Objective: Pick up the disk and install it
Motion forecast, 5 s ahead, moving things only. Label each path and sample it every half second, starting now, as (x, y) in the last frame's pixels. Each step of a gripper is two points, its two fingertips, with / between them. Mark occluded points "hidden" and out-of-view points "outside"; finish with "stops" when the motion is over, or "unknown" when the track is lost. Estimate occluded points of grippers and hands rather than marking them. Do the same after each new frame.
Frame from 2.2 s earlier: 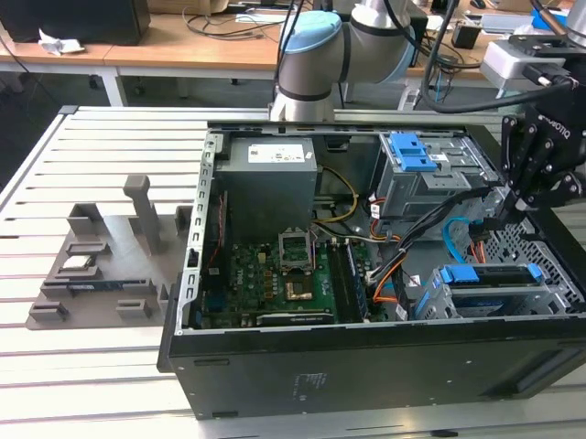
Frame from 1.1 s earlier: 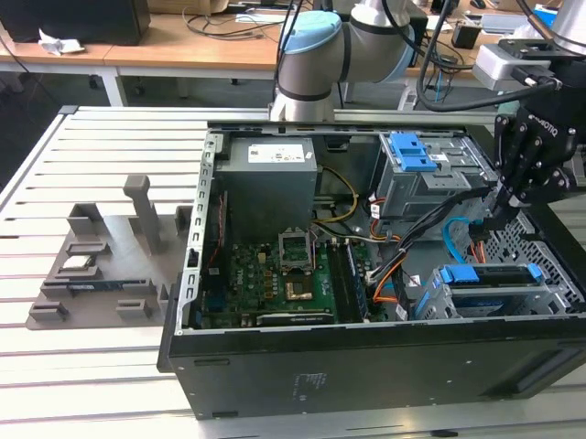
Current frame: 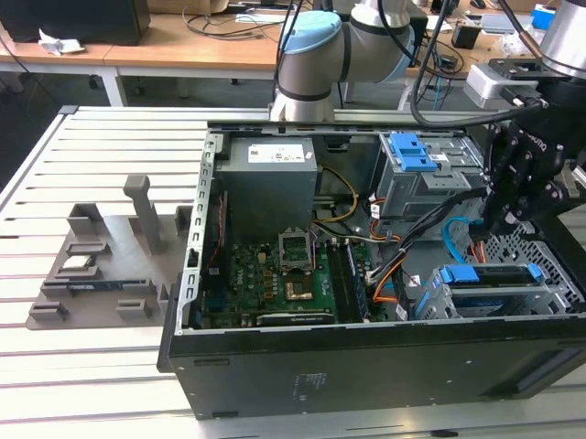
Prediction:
red and orange power cable: (479, 245) (477, 244) (478, 245) (480, 245) (483, 246) (487, 247) (491, 248) (493, 250) (495, 252) stops
gripper: (491, 214)/(501, 229) (493, 222)/(496, 226) (493, 222)/(496, 227) (498, 230)/(501, 234) (502, 237)/(505, 242) (504, 243)/(507, 247) (507, 249)/(510, 253) (510, 253)/(513, 258) (511, 256)/(515, 260) (511, 259)/(514, 263) (510, 261)/(513, 266)

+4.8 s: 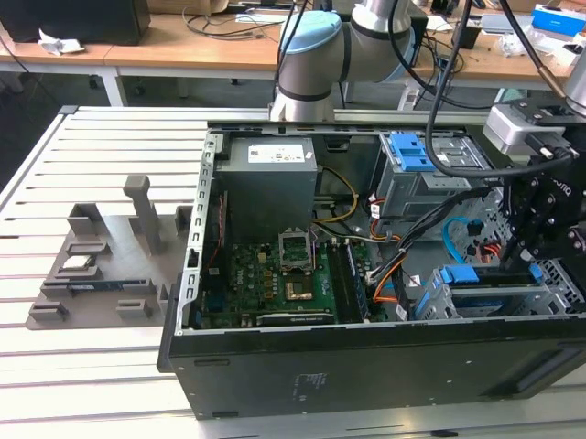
gripper: (510, 260)/(513, 265) (510, 262)/(513, 266) (509, 258)/(515, 268) (521, 239)/(526, 246) (533, 226)/(534, 226) (534, 226)/(534, 226) (534, 226)/(534, 226) (532, 224)/(536, 228) (523, 220)/(530, 229) (493, 219)/(499, 228) (479, 221)/(485, 230)

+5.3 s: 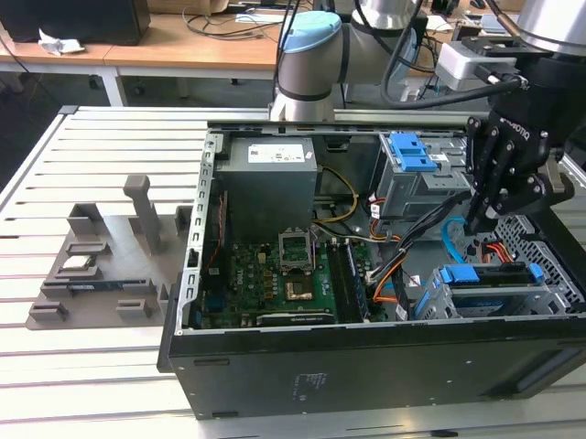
blue SATA cable: (456, 234) (456, 234) (457, 234) (457, 234) (457, 234) (458, 234) (460, 238) (463, 242) (467, 244) stops
gripper: (475, 219)/(481, 228) (472, 218)/(478, 227) (470, 214)/(477, 223) (467, 218)/(474, 227) (467, 222)/(474, 231) (469, 225)/(472, 228) (474, 233)/(476, 237) (479, 248)/(482, 251) (485, 255)/(488, 258) (488, 256)/(491, 260) (491, 257)/(494, 260)

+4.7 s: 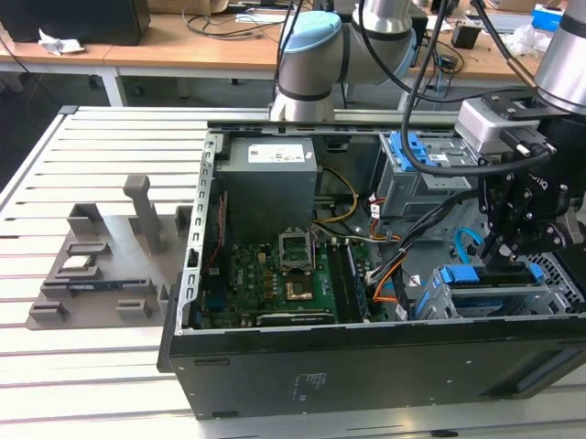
gripper: (490, 256)/(493, 260) (490, 257)/(493, 261) (489, 256)/(491, 260) (489, 257)/(492, 261) (491, 260)/(494, 264) (494, 260)/(497, 264) (493, 257)/(499, 267) (499, 249)/(504, 256) (513, 236)/(513, 237) (515, 232)/(515, 233) (515, 232)/(515, 232)

